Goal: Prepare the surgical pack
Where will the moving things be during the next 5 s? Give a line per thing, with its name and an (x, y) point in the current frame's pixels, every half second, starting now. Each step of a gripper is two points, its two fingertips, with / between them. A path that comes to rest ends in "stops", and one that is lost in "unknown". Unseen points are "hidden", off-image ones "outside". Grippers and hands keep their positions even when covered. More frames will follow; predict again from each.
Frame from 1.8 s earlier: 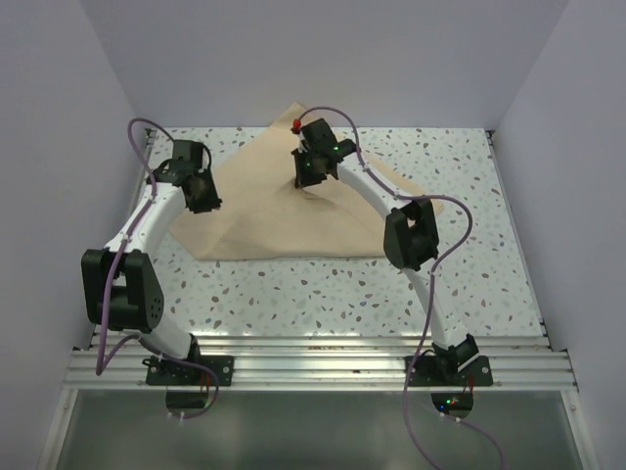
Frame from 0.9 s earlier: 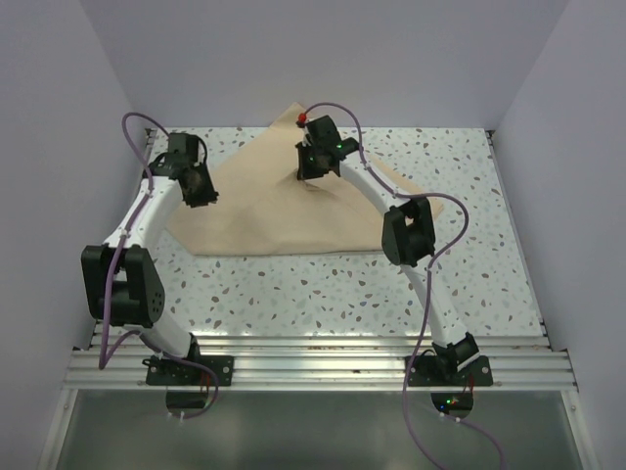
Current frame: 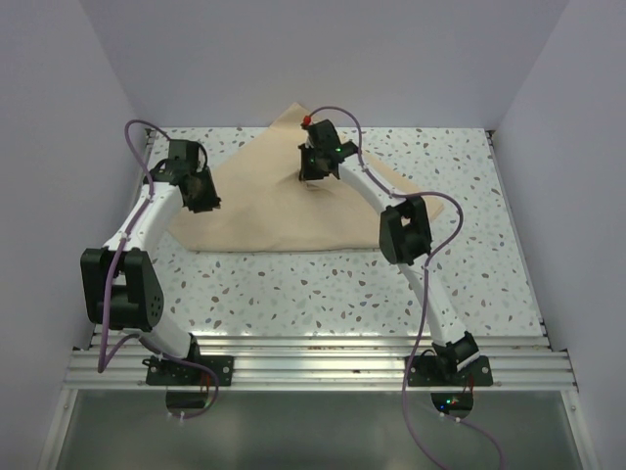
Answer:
robot's left gripper: (213, 208)/(219, 206) (214, 207)/(219, 206) (213, 208)/(219, 206) (196, 209)/(208, 203) (173, 224)/(188, 213) (161, 236)/(174, 225) (164, 230)/(172, 222) (170, 223)/(170, 223) (174, 201)/(174, 201) (176, 212)/(176, 212) (177, 211)/(177, 211)
robot's right gripper: (302, 178)/(302, 178) (302, 172)/(302, 172) (302, 176)/(303, 176) (304, 174)/(305, 174) (294, 169)/(309, 169) (296, 165)/(312, 165) (300, 172)/(303, 172) (302, 188)/(303, 188) (299, 190)/(299, 190) (248, 211)/(248, 211) (255, 239)/(255, 239)

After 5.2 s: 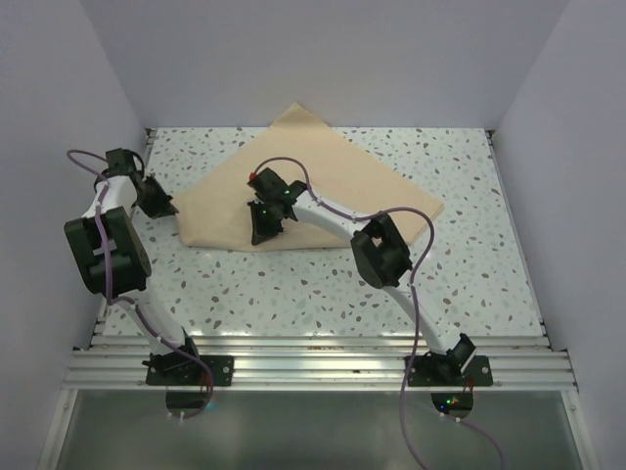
beige surgical drape: (300, 194) (300, 194) (300, 194) (300, 194) (301, 193) (302, 193) (303, 192) (308, 191) (320, 190) (326, 190) (326, 190)
robot's left gripper: (177, 211)/(177, 211) (177, 212)/(177, 212) (179, 216)/(179, 216) (179, 212)/(179, 212) (181, 203)/(181, 203) (183, 199)/(183, 199) (185, 188)/(185, 188) (211, 177)/(211, 177) (276, 166)/(276, 166) (317, 186)/(317, 186) (325, 191)/(325, 191)
robot's right gripper: (254, 243)/(254, 243) (250, 234)/(250, 234) (251, 225)/(251, 225) (253, 208)/(253, 208) (252, 210)/(252, 210) (268, 191)/(268, 191) (308, 178)/(308, 178) (309, 197)/(309, 197) (315, 197)/(315, 197) stops

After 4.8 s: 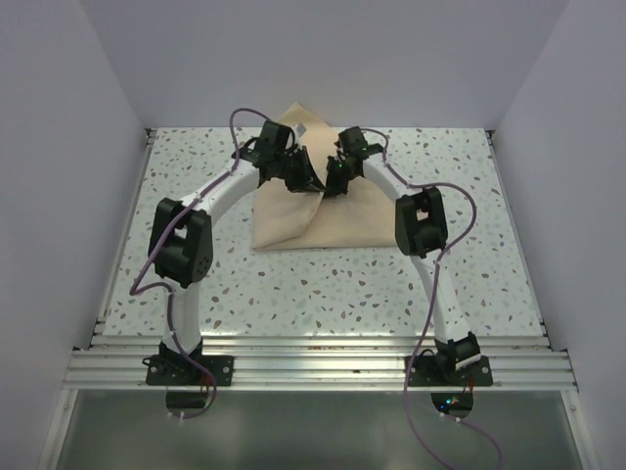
robot's left gripper: (325, 189)/(325, 189) (325, 195)/(325, 195) (329, 205)/(331, 204) (323, 195)/(333, 192) (308, 233)/(310, 233) (309, 235)/(310, 235) (313, 225)/(314, 224) stops
robot's right gripper: (316, 198)/(316, 198) (334, 190)/(334, 190) (336, 192)/(336, 192) (357, 182)/(357, 182) (329, 203)/(329, 203) (351, 207)/(351, 207) (349, 239)/(349, 239) (349, 239)/(349, 239) (345, 233)/(345, 233) (349, 233)/(349, 233) (366, 245)/(366, 245)

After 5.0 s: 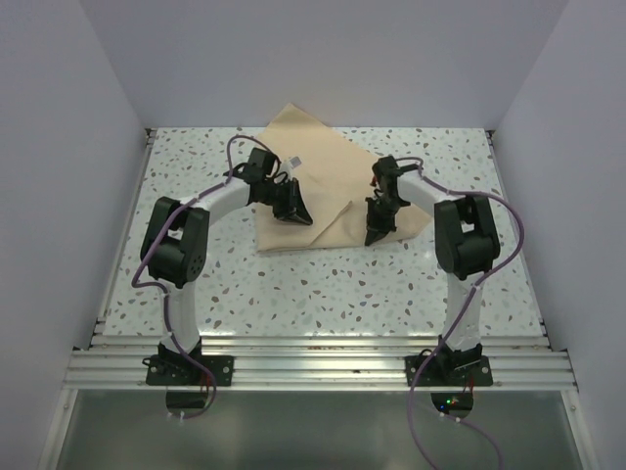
beige surgical drape: (327, 188) (327, 188) (329, 188) (329, 188) (329, 188) (329, 188) (324, 188) (315, 187) (306, 187) (300, 187) (297, 186)
robot's left gripper: (311, 222)/(312, 221) (310, 221)/(311, 220) (310, 222)/(311, 222) (310, 222)/(311, 222) (310, 223)/(311, 223) (307, 222)/(307, 221) (262, 197)/(262, 197) (253, 225)/(253, 225) (255, 221)/(255, 221) stops
robot's right gripper: (367, 244)/(367, 244) (377, 234)/(377, 234) (393, 233)/(393, 233) (409, 216)/(415, 219) (430, 196)/(448, 207) (437, 196)/(438, 197) (405, 164)/(406, 164) (282, 169)/(282, 169) (270, 184)/(270, 184) (261, 177)/(261, 177) (265, 158)/(265, 158)

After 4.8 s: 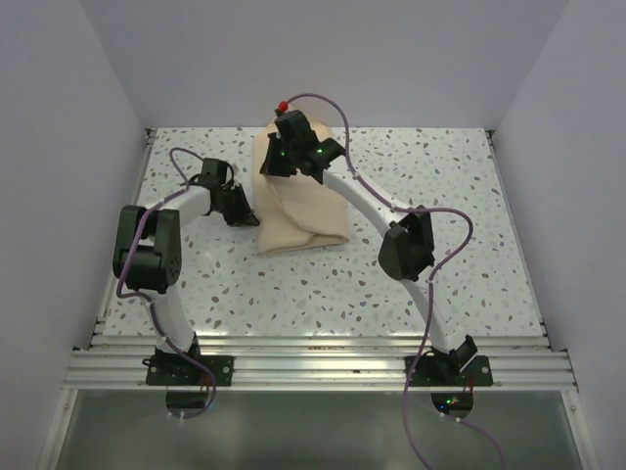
robot's left gripper: (258, 223)/(258, 223) (259, 222)/(259, 222) (257, 222)/(259, 221) (238, 213)/(244, 210) (255, 200)/(257, 198) (268, 207)/(268, 207) (267, 211)/(268, 210) (266, 207)/(267, 206) (265, 197)/(267, 196) (274, 177)/(275, 176) (268, 184)/(268, 184)
robot's right gripper: (262, 171)/(262, 171) (254, 151)/(255, 151) (249, 189)/(249, 189) (246, 200)/(251, 201) (281, 179)/(288, 181) (285, 232)/(285, 232) (303, 251)/(303, 251) (335, 234)/(335, 234) (337, 230)/(337, 230) (311, 156)/(311, 156) (317, 179)/(317, 180)

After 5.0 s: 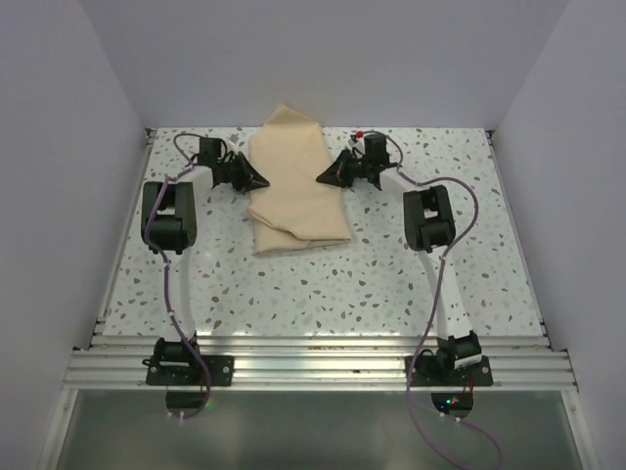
beige surgical drape: (295, 186) (297, 198) (297, 204) stops
robot's left gripper: (268, 185)/(268, 184) (266, 205)/(266, 205) (267, 187)/(268, 186) (264, 176)/(264, 175) (249, 163)/(253, 157) (252, 165)/(258, 159) (241, 157)/(243, 156) (264, 211)/(264, 211) (260, 215)/(260, 215) (247, 169)/(253, 165) (247, 167)/(254, 162)
robot's right gripper: (318, 181)/(318, 182) (326, 207)/(326, 207) (320, 183)/(320, 183) (321, 161)/(321, 162) (330, 148)/(335, 155) (327, 153)/(335, 161) (350, 170)/(354, 174) (333, 204)/(333, 204) (334, 213)/(334, 213) (332, 167)/(341, 174) (329, 153)/(340, 161)

